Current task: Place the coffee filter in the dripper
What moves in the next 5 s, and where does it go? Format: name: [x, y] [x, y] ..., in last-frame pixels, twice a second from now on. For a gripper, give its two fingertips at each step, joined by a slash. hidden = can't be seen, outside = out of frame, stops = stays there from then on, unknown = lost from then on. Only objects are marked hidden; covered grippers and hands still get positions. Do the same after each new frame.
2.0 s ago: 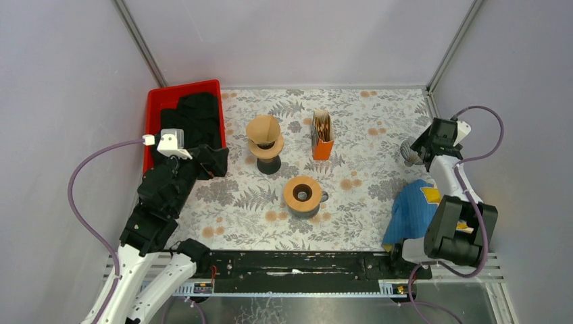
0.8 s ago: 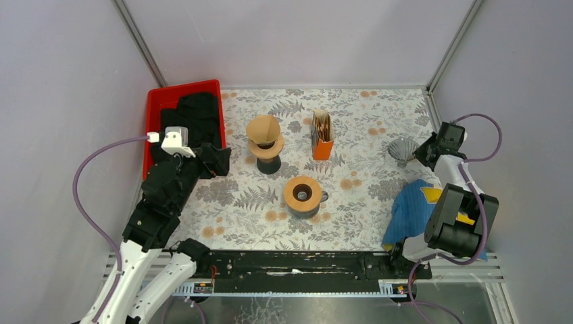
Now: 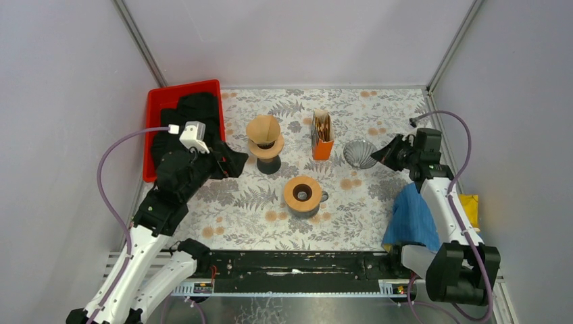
clear ribbed glass dripper: [360, 154] [336, 166] [317, 180] [305, 184] stops
robot's left gripper: [225, 153]/[248, 154] [245, 164]/[264, 163] [260, 176]/[276, 173] [271, 179]/[285, 176] [275, 180]/[287, 178] [280, 183]/[289, 181] [286, 183]/[290, 182] [290, 185]/[293, 185] [290, 186]/[292, 185] [289, 187]/[293, 187] [284, 187]/[293, 186]
robot's right gripper: [373, 155]/[373, 155] [347, 165]/[347, 165] [329, 173]/[329, 173] [316, 176]/[316, 176] [314, 176]/[314, 176] [314, 178]/[314, 178] [314, 177]/[314, 177] [315, 178]/[315, 178] stops

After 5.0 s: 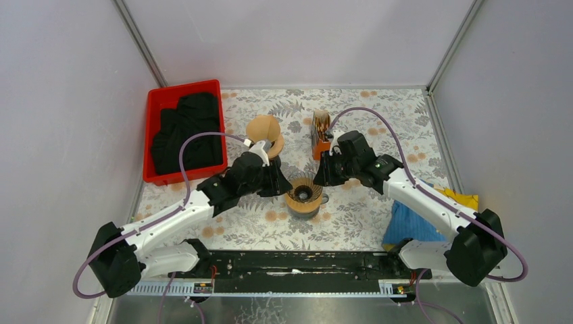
robot's left gripper: [284, 187]/[293, 186] [281, 182]/[293, 182] [271, 166]/[288, 166] [236, 134]/[259, 133] [219, 136]/[243, 136] [214, 134]/[237, 133] [214, 134]/[237, 132] [214, 134]/[237, 132] [214, 134]/[237, 132] [215, 134]/[238, 132] [220, 134]/[242, 133]
robot's right gripper: [315, 181]/[319, 180] [313, 174]/[320, 173] [316, 158]/[331, 154] [326, 132]/[339, 129] [323, 121]/[327, 120] [325, 117]/[327, 117] [325, 118]/[327, 117] [323, 119]/[326, 119] [322, 120]/[325, 120] [324, 120]/[324, 120] [327, 110]/[327, 110]

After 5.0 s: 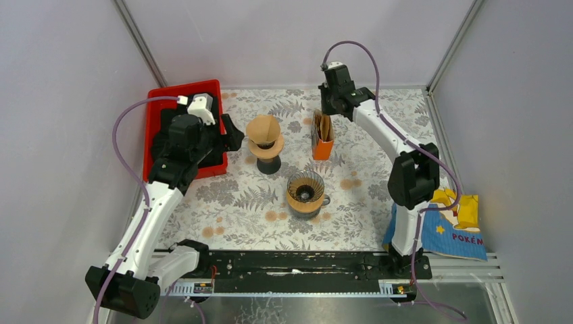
brown paper coffee filter: [326, 128] [329, 124] [330, 135] [329, 155] [329, 158] [328, 159] [324, 159] [319, 162] [313, 166] [310, 170] [309, 174]
robot's left gripper: [221, 134]/[243, 133] [237, 133]/[258, 132] [266, 145]/[287, 147] [296, 159]/[320, 165] [307, 158]/[332, 165] [307, 152]/[330, 157] [305, 155]/[318, 158] [308, 159]/[308, 159] [305, 162]/[305, 162] [303, 164]/[303, 164] [298, 166]/[298, 166]
robot's right gripper: [327, 109]/[327, 109] [331, 103]/[331, 103] [332, 114]/[332, 114] [331, 140]/[331, 140] [328, 144]/[328, 144] [326, 144]/[326, 144] [325, 142]/[325, 142] [324, 147]/[324, 147] [314, 157]/[321, 154] [309, 166]/[320, 162] [316, 171]/[318, 171]

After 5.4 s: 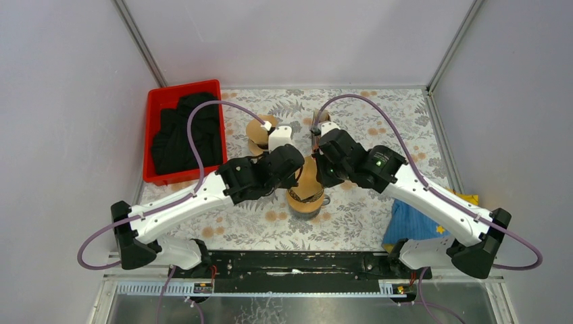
robot's left gripper: [293, 173]/[293, 173] [289, 174]/[289, 174] [288, 174]/[288, 174] [289, 179]/[289, 179] [284, 179]/[293, 180] [280, 184]/[289, 186] [281, 187]/[291, 188] [279, 185]/[292, 187] [275, 187]/[290, 189] stops
robot's right gripper: [318, 178]/[318, 178] [320, 178]/[320, 178] [323, 177]/[325, 176] [322, 179]/[328, 176] [322, 180]/[329, 176] [321, 180]/[330, 176] [320, 180]/[329, 176] [313, 178]/[328, 170] [312, 183]/[327, 175] stops

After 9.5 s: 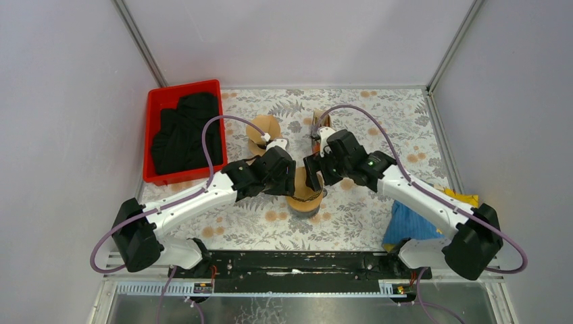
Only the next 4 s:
robot's left gripper: [276, 186]/[294, 188] [276, 187]/[294, 188] [276, 184]/[295, 186] [276, 181]/[296, 182] [268, 170]/[290, 170] [224, 152]/[249, 146] [189, 161]/[215, 156] [182, 168]/[207, 162] [181, 168]/[206, 163]
robot's right gripper: [307, 183]/[326, 173] [310, 182]/[329, 172] [310, 182]/[329, 172] [309, 183]/[328, 173] [311, 174]/[332, 163] [346, 154]/[374, 146] [383, 157]/[414, 156] [389, 165]/[419, 165] [388, 166]/[418, 166]

